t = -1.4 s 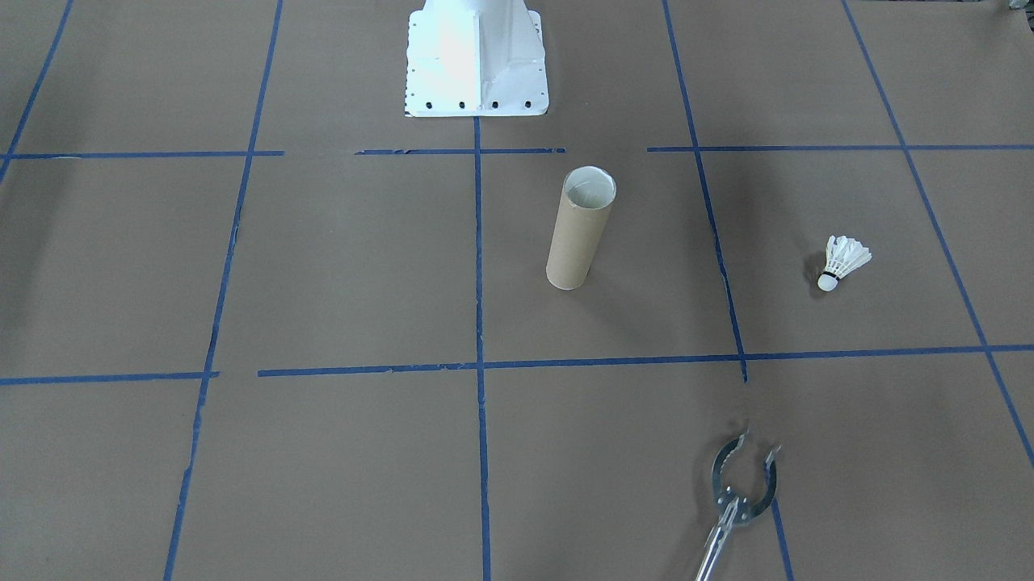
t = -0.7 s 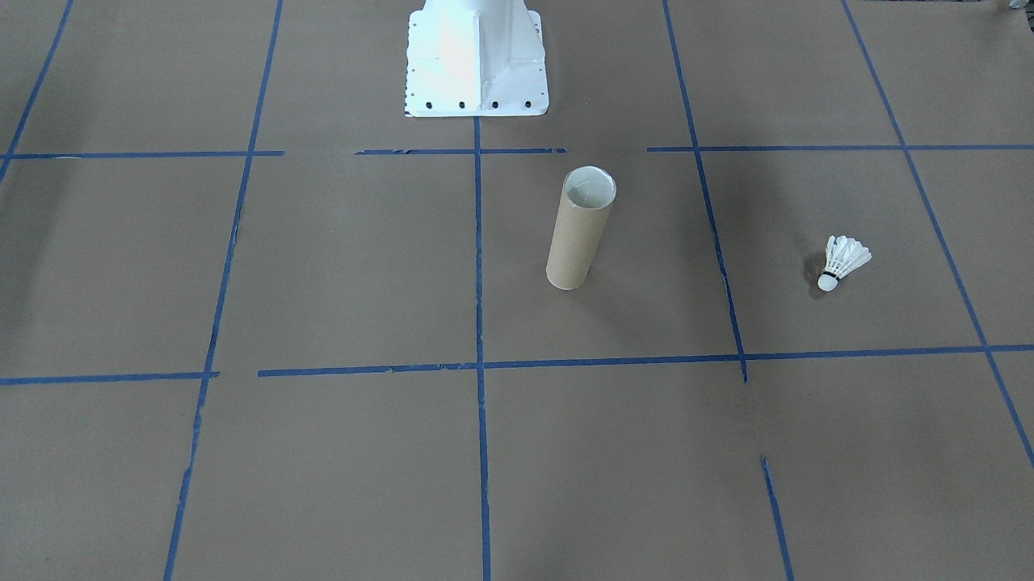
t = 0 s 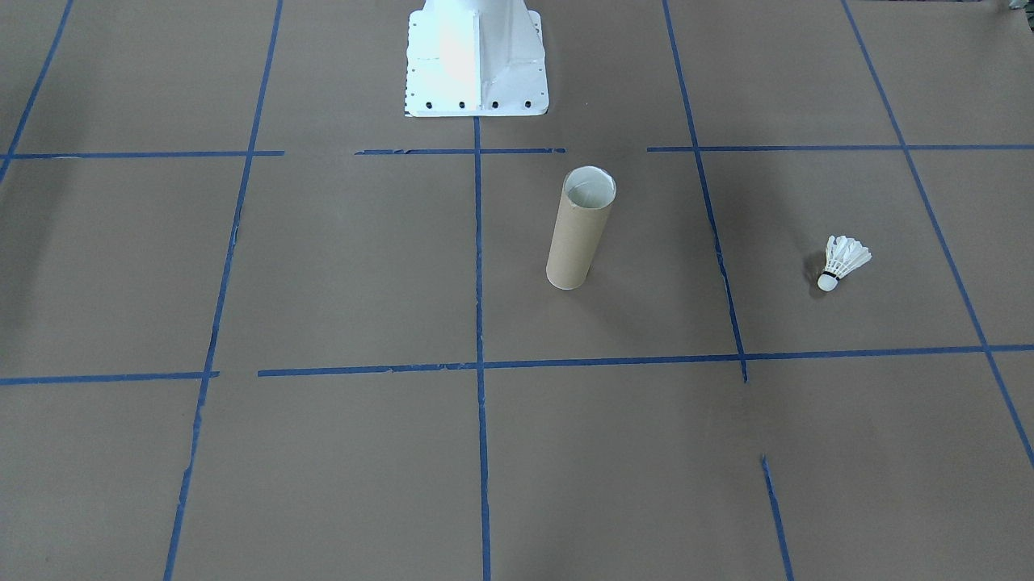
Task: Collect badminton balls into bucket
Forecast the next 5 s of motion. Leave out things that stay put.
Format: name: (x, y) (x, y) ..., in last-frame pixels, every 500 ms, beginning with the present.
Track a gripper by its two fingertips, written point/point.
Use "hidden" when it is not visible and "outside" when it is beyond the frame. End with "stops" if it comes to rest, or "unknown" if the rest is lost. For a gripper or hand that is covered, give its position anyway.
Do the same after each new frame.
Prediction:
white badminton shuttlecock: (842, 261) (842, 261) (842, 261) (842, 261) (842, 261) (840, 262) (837, 263) (818, 227) (797, 188) (775, 151) (728, 131)
black robot gripper: outside outside (932, 203)/(952, 205) (905, 217)/(921, 219) (866, 237)/(876, 240) (845, 251)/(851, 254) (833, 262)/(836, 266) (812, 222)/(816, 226) (791, 179)/(795, 183) (768, 136)/(773, 141) (713, 116)/(718, 119)

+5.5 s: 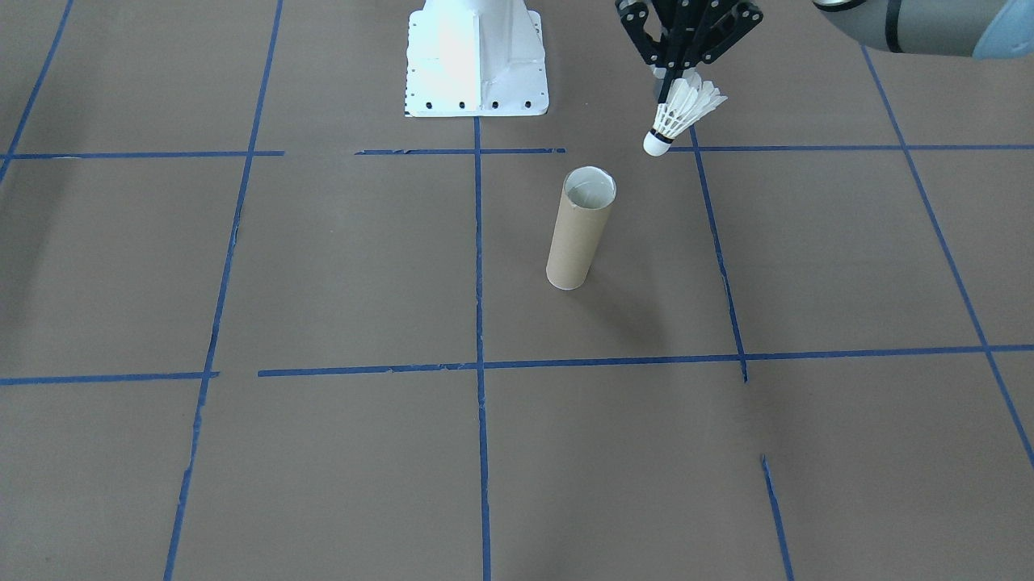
white badminton shuttlecock: (682, 111) (646, 143) (618, 168) (607, 175) (596, 181) stops
black robot gripper: (659, 97)/(664, 98) (622, 134)/(628, 135) (590, 160)/(604, 160) (574, 156)/(613, 156) (558, 151)/(623, 153) (589, 162)/(671, 168) (695, 198)/(782, 213) (802, 234)/(893, 259) (856, 252)/(948, 282) outside outside

